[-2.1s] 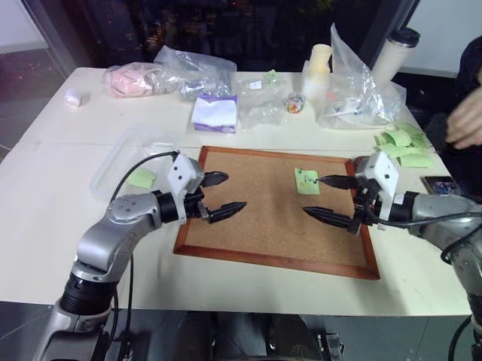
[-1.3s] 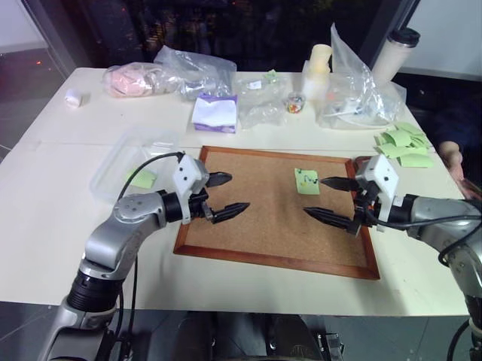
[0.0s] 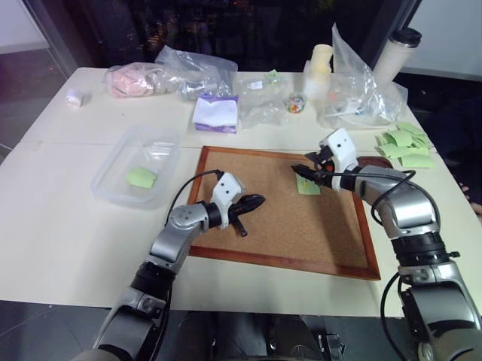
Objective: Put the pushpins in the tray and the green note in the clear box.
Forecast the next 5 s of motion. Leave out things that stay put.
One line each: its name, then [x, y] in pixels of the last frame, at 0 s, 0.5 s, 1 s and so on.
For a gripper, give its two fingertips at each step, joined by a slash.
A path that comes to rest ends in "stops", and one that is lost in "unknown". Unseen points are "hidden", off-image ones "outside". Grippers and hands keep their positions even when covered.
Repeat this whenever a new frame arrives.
green pushpin: hidden [299, 171] [303, 162] [320, 152] [373, 156] [376, 167] [374, 168] hidden [374, 168] hidden hidden
blue pushpin: [316, 180] [314, 180] [314, 180] [314, 180] [314, 180] [314, 180] [314, 180] [314, 180] [313, 180] [323, 170] [340, 162]
right gripper: [304, 155]/[291, 166] [308, 160]/[294, 171] [306, 156]/[298, 161] [319, 150]/[317, 152] [374, 153]/[371, 155] [377, 164]/[371, 167] [365, 160]/[349, 167] [322, 169]/[310, 176] [313, 178]/[307, 182] [322, 168]/[319, 170] [339, 160]/[337, 162]

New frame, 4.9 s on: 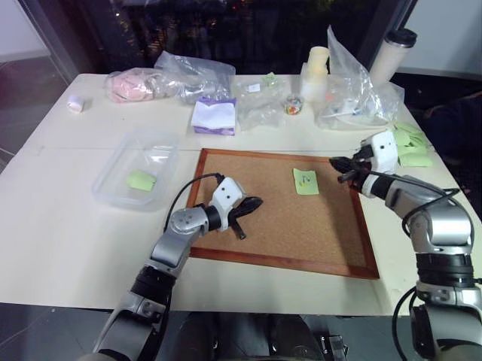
green note with writing: [306, 181] [306, 181] [306, 181] [307, 182] [307, 182] [307, 182] [310, 167] [303, 175] [295, 182] [290, 186] [279, 195]
blue pushpin: [332, 160] [371, 171] [371, 175] [371, 175] [371, 175] [371, 175] hidden hidden [373, 175] [373, 175] hidden
yellow pushpin: [302, 183] [302, 183] [302, 183] [302, 183] [302, 183] [303, 183] [307, 168] [300, 177] [292, 184] [297, 178] [313, 161]
left gripper: [261, 199]/[263, 202] [262, 199]/[264, 202] [261, 199]/[263, 201] [261, 199]/[263, 201] [262, 199]/[264, 201] [261, 199]/[263, 201] [261, 199]/[263, 201] [271, 181]/[274, 183] [288, 170]/[293, 170] [283, 175]/[287, 176] [272, 182]/[275, 183]
right gripper: [331, 158]/[329, 160] [371, 168]/[368, 171] [379, 160]/[361, 165] [357, 152]/[338, 159] [303, 174]/[287, 185] [302, 181]/[300, 183] [307, 165]/[304, 168] [300, 175]/[297, 177] [292, 182]/[289, 185] [297, 176]/[294, 179] [313, 159]/[310, 162]

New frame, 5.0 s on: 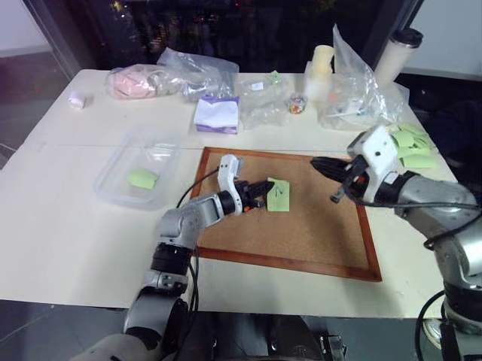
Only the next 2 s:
green note with writing: [279, 195] [248, 203] [241, 191] [233, 185] [157, 144]
yellow pushpin: [313, 161] [383, 152] [380, 168] hidden [380, 165]
left gripper: [272, 182]/[275, 183] [243, 188]/[249, 192] [235, 176]/[242, 179] [226, 170]/[233, 174] [146, 130]/[152, 132]
right gripper: [313, 159]/[310, 162] [384, 150]/[381, 152] [380, 164]/[369, 170] [339, 150]/[319, 170] [294, 176]/[282, 206]

